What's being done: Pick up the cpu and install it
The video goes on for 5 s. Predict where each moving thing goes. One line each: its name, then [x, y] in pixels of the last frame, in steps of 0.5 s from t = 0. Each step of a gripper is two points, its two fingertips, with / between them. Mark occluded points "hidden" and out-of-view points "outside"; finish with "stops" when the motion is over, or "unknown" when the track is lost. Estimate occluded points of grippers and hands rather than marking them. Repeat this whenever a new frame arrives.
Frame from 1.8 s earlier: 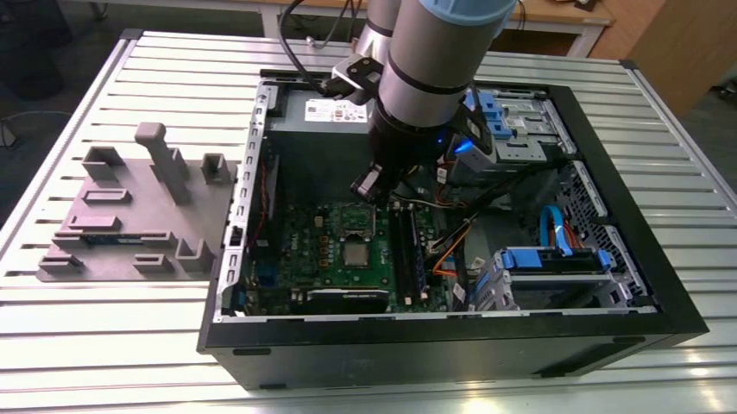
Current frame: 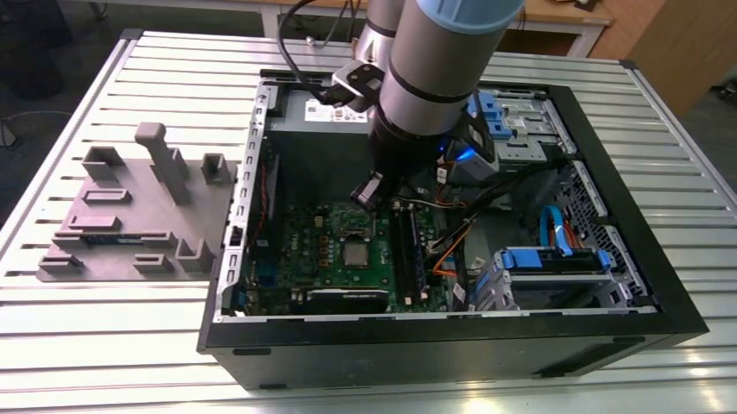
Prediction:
metal CPU socket load plate: [357, 221] [356, 223] [355, 237] [355, 254] stops
gripper: [382, 211]/[382, 211] [382, 214]/[382, 214] [382, 216]/[382, 216] [380, 217]/[380, 217] [373, 218]/[373, 218] [372, 218]/[372, 218] [372, 218]/[372, 218] [372, 218]/[372, 218] [378, 218]/[378, 218] [390, 217]/[390, 217] [397, 213]/[396, 213]

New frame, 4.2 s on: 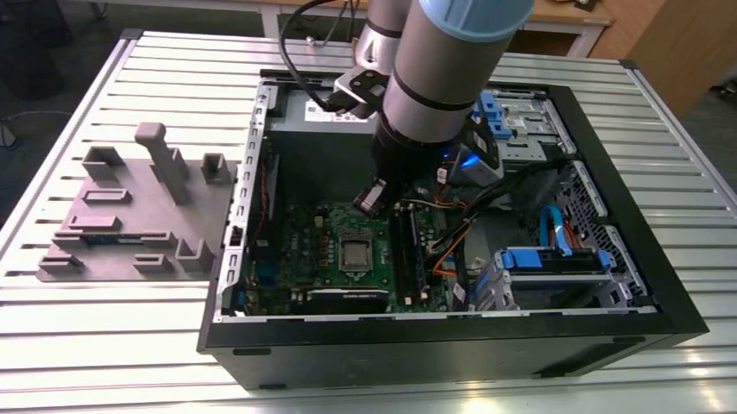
gripper: [384, 218]/[384, 218] [392, 215]/[392, 215] [400, 212]/[400, 212] [400, 206]/[400, 206] [397, 204]/[397, 204] [393, 202]/[393, 202] [391, 204]/[391, 204] [390, 207]/[390, 207] stops

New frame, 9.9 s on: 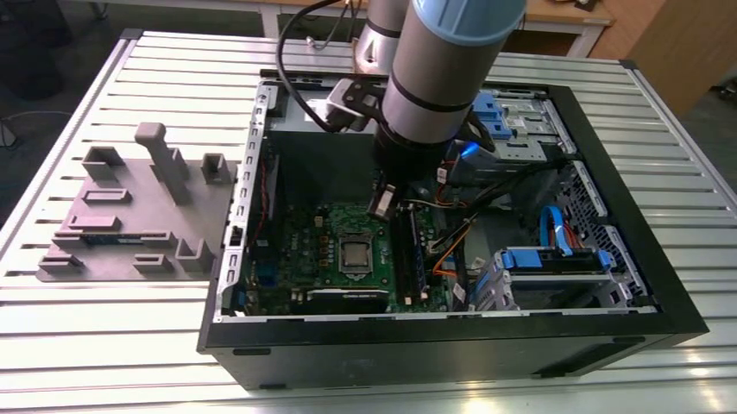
CPU socket locking lever: [374, 220] [373, 221] [373, 223] [373, 225] [373, 226] [373, 228] [373, 231] [373, 233] [373, 236] [374, 240] [374, 243]
gripper: [385, 218]/[385, 218] [386, 222]/[386, 222] [386, 225]/[386, 225] [385, 226]/[385, 227] [386, 230]/[386, 230] [385, 233]/[385, 234] [384, 239]/[384, 239] [384, 244]/[384, 244] [383, 247]/[383, 248] [383, 253]/[383, 253] [383, 258]/[383, 258]

